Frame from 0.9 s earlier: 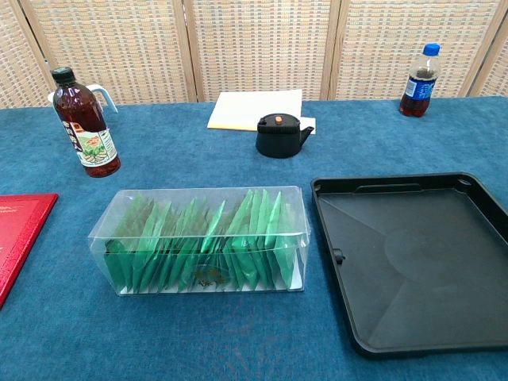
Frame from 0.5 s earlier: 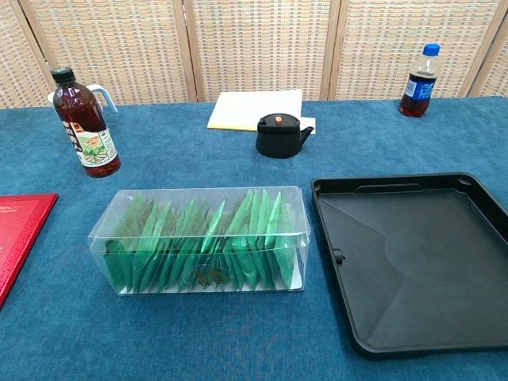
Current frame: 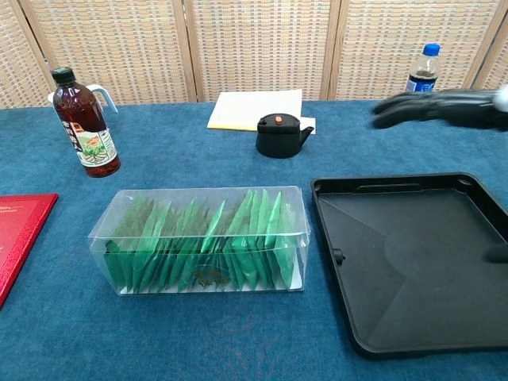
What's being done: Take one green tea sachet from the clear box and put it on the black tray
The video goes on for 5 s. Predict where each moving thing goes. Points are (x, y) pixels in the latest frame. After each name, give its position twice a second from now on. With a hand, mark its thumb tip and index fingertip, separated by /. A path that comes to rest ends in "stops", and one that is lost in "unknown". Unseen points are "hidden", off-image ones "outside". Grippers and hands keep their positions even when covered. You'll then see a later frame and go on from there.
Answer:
green tea sachet: (241, 237) (241, 237) (241, 237) (239, 232) (237, 224) stops
clear plastic box with hinged lid: (202, 240) (202, 240) (202, 240) (200, 237) (199, 228) (199, 214) stops
five-fingered robot hand: (487, 256)/(375, 125) (337, 240)/(231, 134) (274, 250)/(188, 164) (232, 243)/(167, 178) (221, 202)/(180, 162) (211, 148)/(187, 126) (204, 121)/(185, 100) (207, 144)/(180, 117) (236, 196)/(197, 167) (254, 224)/(218, 199) (254, 223)/(227, 205)

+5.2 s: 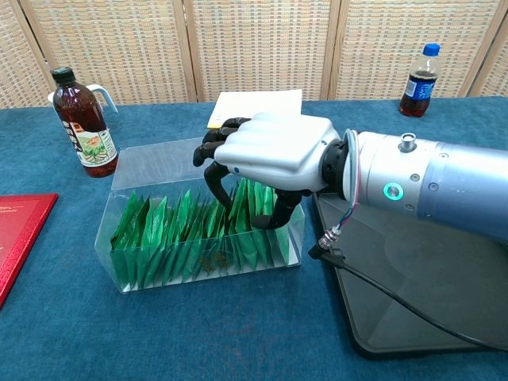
green tea sachet: (238, 224) (238, 224) (237, 225) (239, 224) (238, 223) (237, 222) (238, 207) (249, 145) (344, 101) (443, 157) (462, 232)
five-fingered robot hand: (253, 221)/(230, 206) (250, 224)/(227, 209) (246, 226)/(227, 213) (245, 217)/(235, 210) (242, 212)/(236, 210) (238, 211)/(234, 208) (236, 192)/(232, 189) (246, 123)/(242, 119) (343, 75)/(339, 70) (459, 127)/(437, 101) (505, 190)/(433, 93)

